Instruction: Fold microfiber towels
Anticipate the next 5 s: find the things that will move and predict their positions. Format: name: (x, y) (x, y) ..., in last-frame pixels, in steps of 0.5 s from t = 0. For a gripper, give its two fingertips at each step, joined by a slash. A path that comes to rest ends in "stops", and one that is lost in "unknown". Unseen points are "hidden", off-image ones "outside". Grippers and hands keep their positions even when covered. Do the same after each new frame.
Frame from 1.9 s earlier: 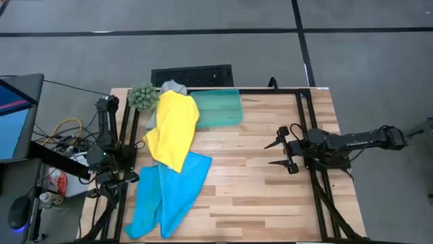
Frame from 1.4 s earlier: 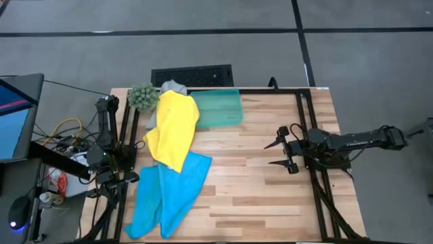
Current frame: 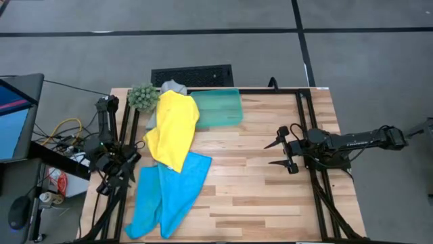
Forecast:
robot's left gripper: (134, 183)/(131, 187) (150, 146)/(149, 150) (150, 141)/(149, 146) (148, 131)/(149, 137) (150, 164)/(146, 172) (167, 155)/(167, 161) (152, 148)/(154, 153) (151, 151)/(152, 156) (152, 153)/(153, 158) (157, 152)/(158, 156) (161, 157)/(161, 157)
robot's right gripper: (268, 163)/(264, 148) (272, 160)/(266, 146) (277, 150)/(270, 137) (272, 139)/(268, 128) (272, 138)/(269, 126) (271, 138)/(269, 126) (270, 139)/(268, 127) (268, 140)/(267, 128) stops

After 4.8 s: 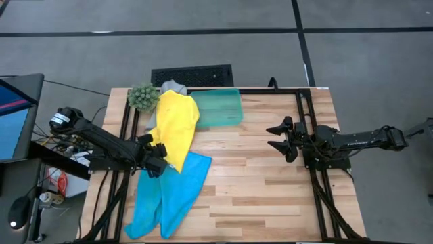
robot's left gripper: (158, 155)/(158, 155) (169, 157)/(169, 157) (169, 156)/(169, 156) (164, 152)/(166, 159) (166, 153)/(167, 161) (165, 152)/(166, 160) (166, 152)/(166, 158) (167, 154)/(167, 154) (173, 153)/(173, 153) (176, 146)/(176, 146) (177, 142)/(177, 142)
robot's right gripper: (267, 142)/(266, 130) (265, 139)/(265, 128) (246, 143)/(250, 132) (236, 151)/(238, 139) (235, 152)/(237, 139) (235, 152)/(237, 140) (236, 152)/(237, 140) (230, 151)/(233, 138) (196, 165)/(197, 150) (185, 159)/(188, 147) (185, 157)/(190, 145)

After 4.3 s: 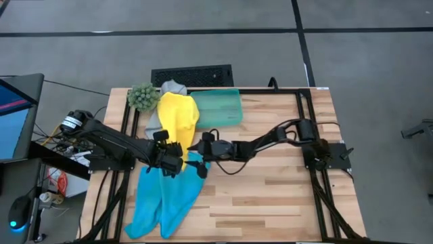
yellow microfiber towel: (178, 127) (178, 127) (178, 126) (179, 125) (179, 125) (179, 126) (182, 128) (185, 131) (191, 132) (196, 133) (212, 137)
robot's left gripper: (173, 150)/(173, 150) (177, 142)/(177, 142) (178, 141)/(178, 141) (178, 140)/(178, 140) (180, 140)/(180, 140) (180, 140)/(180, 140) (178, 145)/(179, 149) (174, 145)/(176, 150) (173, 149)/(173, 149) (183, 148)/(183, 148) (193, 135)/(193, 135)
robot's right gripper: (185, 162)/(188, 148) (185, 160)/(189, 147) (185, 158)/(191, 145) (181, 166)/(187, 153) (182, 163)/(189, 152) (191, 159)/(191, 158) (201, 166)/(201, 165) (204, 170)/(204, 170) (208, 167)/(208, 167) (236, 146)/(236, 146) (256, 139)/(256, 139)

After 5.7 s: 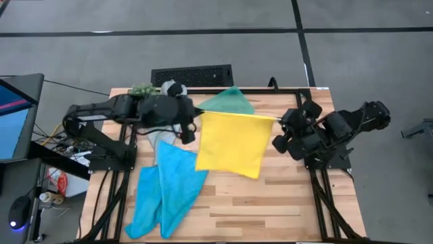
yellow microfiber towel: (233, 142) (241, 121) (245, 120) (247, 125) (247, 126) (247, 126) (246, 126) (246, 125) (245, 126) (241, 131) (236, 138)
robot's left gripper: (203, 110)/(203, 110) (204, 86)/(204, 86) (177, 60)/(177, 60) (211, 110)/(211, 110) (231, 133)/(231, 134) (249, 130)/(252, 138) (243, 120)/(248, 126) (237, 116)/(238, 117) (236, 126)/(236, 126) (216, 141)/(216, 141) (222, 158)/(224, 161)
robot's right gripper: (278, 119)/(278, 119) (279, 101)/(279, 101) (276, 95)/(277, 95) (275, 99)/(275, 99) (271, 104)/(271, 104) (267, 105)/(267, 104) (266, 106)/(266, 106) (266, 107)/(266, 107) (268, 107)/(269, 107) (266, 127)/(267, 126) (242, 161)/(242, 161)

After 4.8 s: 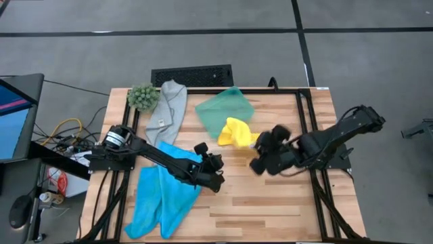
yellow microfiber towel: (237, 134) (233, 144) (233, 145) (233, 145) (232, 147) (230, 152) (228, 159) (224, 145) (226, 128) (230, 141) (232, 171)
robot's left gripper: (221, 156)/(221, 156) (218, 158)/(221, 164) (223, 158)/(228, 166) (225, 152)/(231, 158) (225, 155)/(226, 157) (211, 163)/(211, 163) (201, 173)/(201, 173) (200, 130)/(200, 130) (205, 97)/(205, 97) (201, 146)/(201, 146) (200, 194)/(200, 194)
robot's right gripper: (251, 146)/(251, 146) (235, 163)/(235, 162) (229, 160)/(229, 160) (225, 161)/(225, 161) (226, 162)/(227, 161) (235, 163)/(236, 163) (245, 165)/(245, 165) (253, 130)/(253, 129) (268, 97)/(268, 97) (265, 152)/(265, 151) (265, 199)/(265, 199)

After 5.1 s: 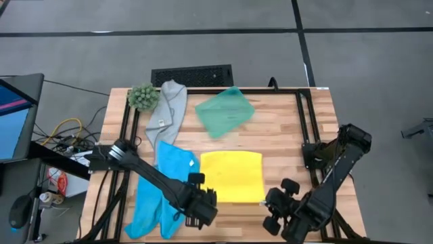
robot's left gripper: (199, 200)/(199, 200) (201, 180)/(201, 180) (204, 168)/(204, 168) (203, 164)/(203, 164) (203, 156)/(203, 162) (194, 144)/(194, 154) (207, 174)/(205, 186) (204, 186)/(200, 196) (204, 184)/(200, 194) (204, 180)/(201, 190) (201, 180)/(200, 185)
robot's right gripper: (264, 203)/(265, 203) (260, 176)/(260, 176) (263, 168)/(263, 168) (259, 163)/(259, 162) (258, 160)/(259, 158) (256, 157)/(261, 151) (261, 189)/(264, 178) (256, 193)/(258, 183) (256, 193)/(257, 183) (253, 197)/(255, 187) (254, 196)/(255, 189)

